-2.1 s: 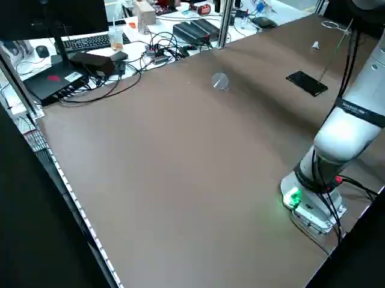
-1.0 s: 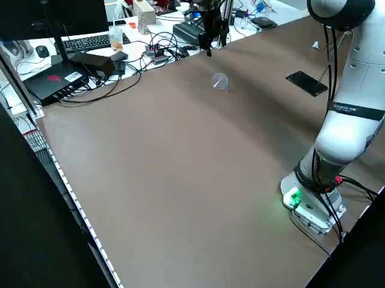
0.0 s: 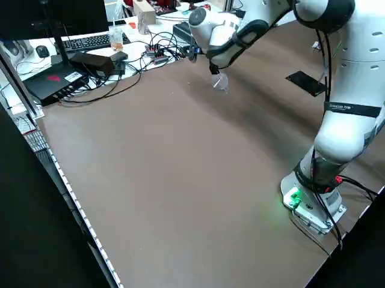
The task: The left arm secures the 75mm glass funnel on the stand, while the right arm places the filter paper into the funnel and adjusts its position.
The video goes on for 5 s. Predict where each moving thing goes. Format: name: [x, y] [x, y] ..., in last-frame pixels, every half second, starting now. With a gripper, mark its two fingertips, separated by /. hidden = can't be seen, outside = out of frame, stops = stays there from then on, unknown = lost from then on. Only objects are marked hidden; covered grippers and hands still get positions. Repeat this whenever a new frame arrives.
clear glass funnel: [220, 82] [220, 82] [220, 82] [220, 82] [221, 82] [222, 71] [224, 57] [245, 37] [267, 22] [278, 18] [289, 14]
left gripper: [215, 74]/[222, 62] [216, 76]/[222, 66] [218, 78]/[222, 70] [218, 79]/[222, 73] [218, 79]/[220, 75] [219, 68]/[221, 65] [220, 53]/[222, 51] [240, 33]/[242, 31] [260, 17]/[263, 15] [271, 12]/[273, 11] [282, 7]/[284, 6]

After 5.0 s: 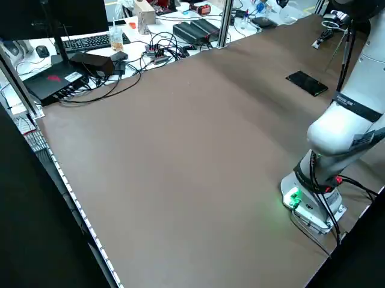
clear glass funnel: [289, 14] [296, 8] [303, 3] hidden hidden hidden hidden hidden [313, 1] [314, 3] [315, 6]

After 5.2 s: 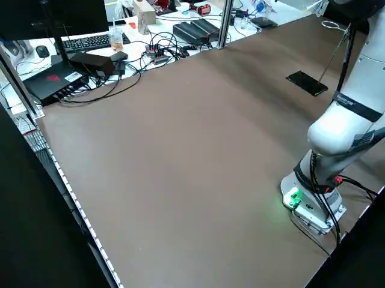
clear glass funnel: [315, 7] [303, 12] [292, 17] [283, 16] [280, 11] [278, 6] [287, 4] [293, 4] hidden hidden hidden

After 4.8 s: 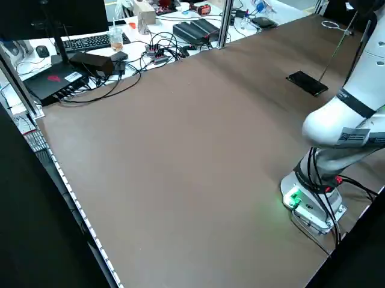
clear glass funnel: hidden hidden hidden [335, 4] [336, 5] [337, 9] [336, 12] [334, 15] [332, 18] [331, 20] [331, 22]
left gripper: outside outside outside outside outside [334, 2]/[337, 1] [336, 5]/[338, 4] [337, 9]/[340, 8] [338, 12]/[340, 11] [337, 14]/[339, 12] [336, 16]/[338, 15]

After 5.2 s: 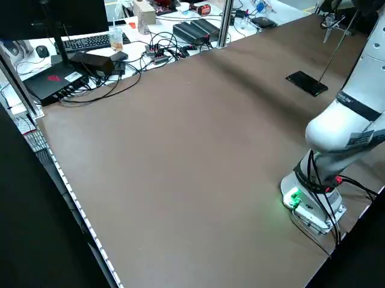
left gripper: [336, 17]/[338, 16] [331, 20]/[336, 17] [327, 22]/[334, 19] outside outside outside [286, 7]/[303, 0] [274, 12]/[292, 6] [256, 18]/[276, 14] [240, 20]/[261, 18] [227, 15]/[246, 12]

